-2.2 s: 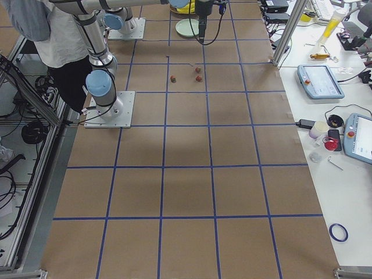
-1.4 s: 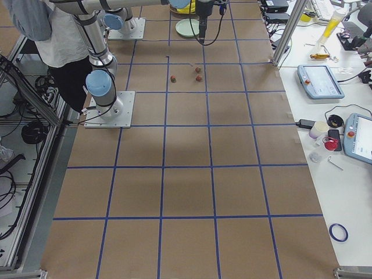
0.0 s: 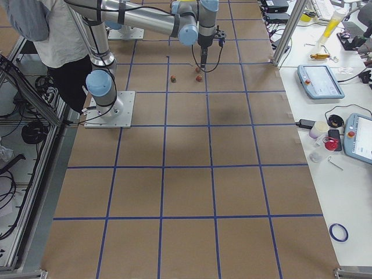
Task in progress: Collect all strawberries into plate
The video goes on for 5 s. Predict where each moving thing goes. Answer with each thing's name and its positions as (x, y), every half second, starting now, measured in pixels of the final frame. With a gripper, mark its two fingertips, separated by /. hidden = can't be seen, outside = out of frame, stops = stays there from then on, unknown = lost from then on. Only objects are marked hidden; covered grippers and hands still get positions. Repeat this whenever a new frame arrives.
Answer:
red strawberry: (199, 78) hidden hidden hidden (204, 74) (197, 59) (192, 55) (187, 55) stops
robot's right gripper: (203, 57)/(202, 67) (200, 71)/(200, 82) (197, 74)/(197, 85) (198, 77)/(198, 84) (203, 73)/(203, 77) (199, 54)/(199, 58) (187, 53)/(186, 56) (191, 49)/(190, 59) (199, 57)/(198, 67) (199, 63)/(198, 72) (198, 68)/(197, 73)

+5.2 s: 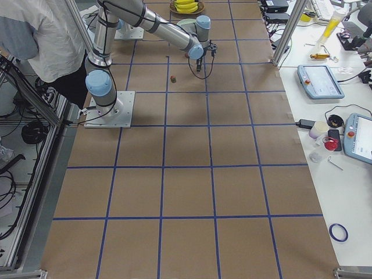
red strawberry: (173, 78) (173, 78) (173, 78) (173, 78) (173, 78) (173, 78) (176, 75) (180, 72) (183, 69) hidden hidden
robot's right gripper: (198, 68)/(198, 71) (198, 51)/(197, 55) (190, 45)/(189, 49) (193, 40)/(191, 50) (197, 50)/(196, 61) (182, 68)/(182, 78) (173, 74)/(173, 84) (174, 77)/(173, 81) (184, 64)/(183, 69) (180, 45)/(179, 50) (182, 45)/(181, 50)

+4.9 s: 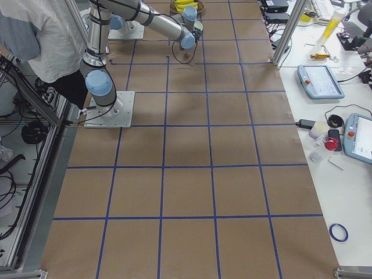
robot's left gripper: outside/(195, 4) outside/(195, 4) outside/(195, 4) outside/(195, 4) outside/(195, 4) outside/(194, 7) (192, 8)/(192, 17) (188, 21)/(187, 29) (184, 32)/(183, 39) (182, 37)/(180, 43) (182, 38)/(179, 44)
robot's right gripper: (182, 45)/(181, 49) (183, 42)/(182, 50) (193, 46)/(193, 57) (196, 56)/(198, 67) (201, 47)/(205, 58) (198, 41)/(201, 53) (196, 41)/(199, 52) (200, 41)/(201, 52) stops

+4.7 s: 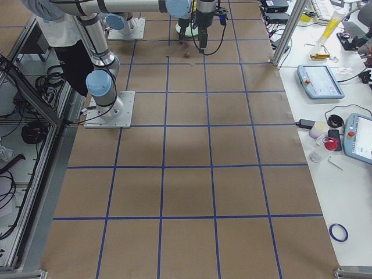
robot's left gripper: (182, 37)/(180, 43) (182, 39)/(179, 44) (182, 40)/(181, 43) (190, 30)/(188, 32) (189, 23)/(188, 26) (190, 22)/(189, 29) (188, 37)/(187, 44) (185, 43)/(184, 48) (187, 42)/(187, 44) (193, 26)/(192, 28) (190, 25)/(189, 30)

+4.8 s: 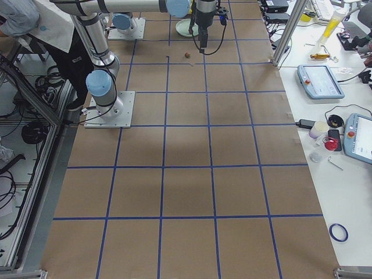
robot's left gripper: (190, 25)/(189, 29) (192, 27)/(193, 34) (190, 44)/(191, 52) (187, 52)/(187, 59) (188, 53)/(188, 56) (194, 36)/(194, 39) (192, 25)/(192, 28) (198, 16)/(196, 24) (203, 0)/(202, 8) outside/(204, 1) outside/(201, 1)

